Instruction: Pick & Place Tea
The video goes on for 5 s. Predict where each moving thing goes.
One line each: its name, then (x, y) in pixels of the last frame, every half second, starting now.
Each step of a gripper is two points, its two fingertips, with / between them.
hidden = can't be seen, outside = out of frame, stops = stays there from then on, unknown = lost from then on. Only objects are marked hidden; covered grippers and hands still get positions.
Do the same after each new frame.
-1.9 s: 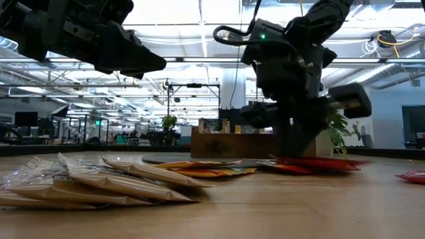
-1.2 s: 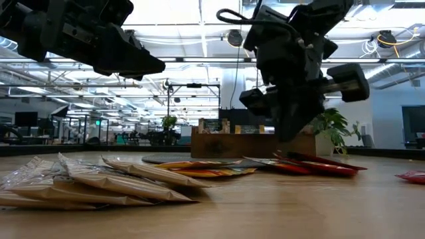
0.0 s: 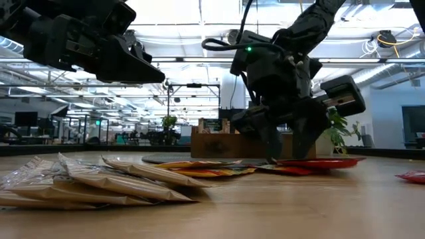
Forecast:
red strawberry tea packet: (320, 163) (321, 163) (329, 163) (334, 164) (339, 164) (339, 164) (339, 164) (309, 165) (298, 165) stops
orange mango tea packet: (197, 164) (197, 164) (197, 164) (197, 164) (197, 164) (197, 164) (197, 164) (187, 163) (183, 163) stops
red tea packet: (319, 166) (319, 166) (324, 168) (325, 169) (326, 169) (326, 169) (326, 169) (295, 168) (283, 167) stops
red tea packet: (282, 169) (282, 169) (280, 167) (279, 166) (279, 166) (279, 166) (279, 166) (254, 166) (243, 165) stops
orange mango tea packet: (214, 172) (214, 172) (214, 172) (214, 172) (214, 172) (214, 172) (214, 172) (202, 171) (197, 171) stops
left gripper: (164, 78)/(161, 76) (164, 78)/(161, 76) (164, 78)/(161, 76) (165, 74)/(161, 73) (165, 71)/(161, 70) (240, 54)/(236, 51) (356, 116)/(348, 116) (298, 143)/(292, 142) (271, 150)/(264, 151) (263, 143)/(253, 150) (260, 138)/(246, 149)
right gripper: (273, 163)/(299, 158) (274, 162)/(299, 158) (279, 156)/(305, 152) (280, 149)/(302, 146) (281, 141)/(299, 139) (347, 119)/(354, 119) (381, 160)/(388, 161) (330, 164)/(339, 168) (317, 166)/(326, 171) (330, 168)/(338, 171) (339, 168)/(346, 171)

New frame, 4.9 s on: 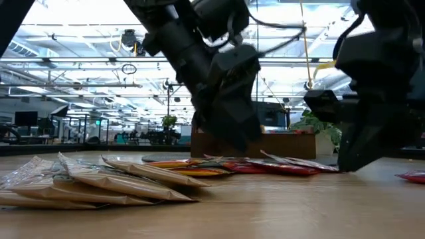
red strawberry tea packet: (300, 162) (293, 161) (290, 161) (285, 161) (273, 155) (253, 125) (262, 93) (263, 91) (260, 87) (270, 28) hidden
red tea packet: (284, 168) (283, 168) (283, 168) (281, 168) (270, 166) (255, 165) stops
left gripper: (258, 138)/(244, 149) (268, 137)/(251, 150) (271, 140)/(253, 155) (276, 148)/(263, 159) (269, 144)/(265, 147) (262, 105)/(257, 106) (271, 73)/(267, 74) (274, 74)/(270, 75) (270, 55)/(261, 56) outside outside
right gripper: (341, 169)/(348, 171) (332, 167)/(339, 170) (327, 165)/(333, 168) (321, 165)/(327, 168) (306, 155)/(312, 159) (295, 106)/(300, 111) (287, 86)/(289, 95) (279, 80)/(278, 86) (276, 78)/(274, 82) (284, 22)/(285, 25) (294, 0)/(296, 1)

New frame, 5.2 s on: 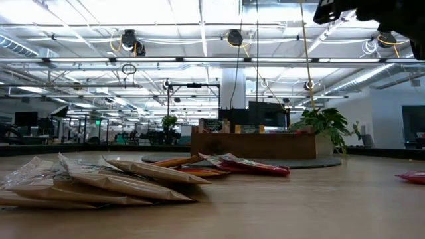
red strawberry tea packet: hidden hidden (293, 1) (288, 8) (279, 22) (273, 39) (272, 50) (275, 48) (278, 56) (286, 78) (285, 92)
left gripper: outside outside outside outside (270, 7)/(266, 5) (263, 23)/(259, 21) (260, 37)/(257, 35) (257, 37)/(254, 37) (252, 36)/(248, 39) outside outside
right gripper: (299, 0)/(301, 0) (298, 0)/(300, 0) (298, 0)/(300, 0) (297, 16)/(296, 19) (301, 36)/(299, 41) (294, 30)/(294, 34) (282, 29)/(277, 35) (282, 32)/(276, 38) (281, 43)/(277, 47) (288, 68)/(285, 71) (286, 84)/(284, 86)

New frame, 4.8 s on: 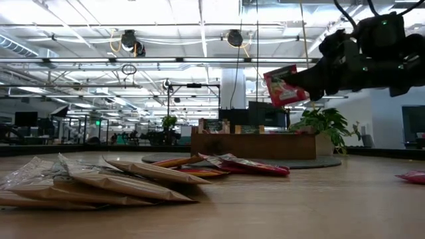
red strawberry tea packet: (285, 86) (286, 103) (286, 122) (285, 125) (286, 135) (286, 140) (286, 141) (286, 141) hidden hidden hidden
orange mango tea packet: (179, 161) (179, 161) (179, 161) (179, 161) (179, 161) (179, 161) (179, 161) (179, 161) (168, 159) (164, 158) (162, 158)
red tea packet: (255, 165) (255, 165) (255, 165) (255, 165) (255, 165) (255, 165) (255, 165) (255, 165) (246, 165) (256, 167) (265, 168)
tan tea packet: (156, 171) (156, 171) (156, 171) (156, 171) (156, 171) (156, 171) (156, 171) (156, 171) (162, 169) stops
left gripper: outside outside (151, 1)/(147, 0) (151, 1)/(147, 0) (151, 1)/(147, 0) (148, 14)/(145, 10) (154, 62)/(150, 58) (150, 117)/(148, 113) (151, 128)/(152, 123) (154, 137)/(142, 134) (158, 147)/(132, 144)
right gripper: (286, 77)/(284, 80) (286, 94)/(284, 96) (287, 114)/(284, 116) (285, 117)/(283, 120) (286, 114)/(284, 119) (289, 68)/(284, 76) (278, 38)/(273, 44) (203, 101)/(200, 107) (185, 150)/(184, 156) (187, 159)/(186, 165) (187, 159)/(186, 165)

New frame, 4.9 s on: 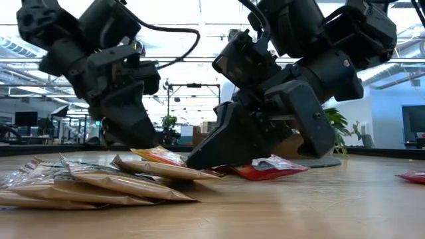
orange mango tea packet: (163, 158) (156, 156) (149, 155) (149, 157) (151, 159) (159, 116) (177, 76) (203, 64) (209, 69) stops
red tea packet: (268, 169) (255, 167) (243, 166) (242, 168) (244, 171) (268, 175) (283, 176) stops
orange mango tea packet: (193, 171) hidden hidden hidden (191, 167) (197, 167) (201, 167) stops
tan tea packet: (165, 169) (164, 168) (163, 167) (165, 170) (169, 174) (175, 178) stops
left gripper: (155, 146)/(131, 144) (167, 148)/(136, 144) (178, 151)/(141, 143) (171, 151)/(145, 144) (160, 151)/(149, 146) (157, 101)/(152, 98) (169, 58)/(166, 56) (193, 47)/(189, 45) (197, 52)/(193, 50) stops
right gripper: (189, 159)/(188, 165) (182, 158)/(181, 164) (175, 156)/(173, 162) (180, 156)/(179, 163) (187, 157)/(187, 164) (210, 100)/(208, 106) (233, 34)/(230, 42) (240, 43)/(236, 54) (240, 33)/(234, 45) (228, 41)/(229, 48) (218, 43)/(217, 50)

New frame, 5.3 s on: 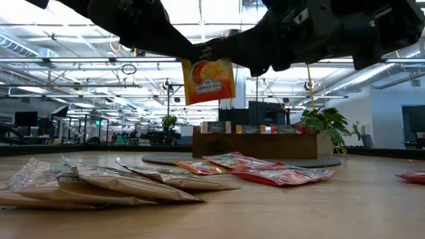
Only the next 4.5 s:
orange mango tea packet: (208, 72) (226, 79) (245, 87) (251, 104) (250, 123) (250, 134) (250, 141) stops
left gripper: (198, 56)/(195, 54) (195, 51)/(192, 49) (191, 47)/(188, 43) (191, 46)/(188, 42) (191, 48)/(189, 44) (192, 50)/(190, 45) (190, 53)/(189, 48) (186, 59)/(187, 54) (185, 70)/(183, 63) (164, 84)/(164, 75)
right gripper: (212, 44)/(209, 51) (231, 56)/(228, 61) (250, 68)/(247, 72) (255, 86)/(253, 89) (253, 102)/(251, 105) (254, 108)/(252, 112) (259, 101)/(256, 106) (271, 74)/(266, 79) (258, 71)/(252, 76) (221, 75)/(215, 82)

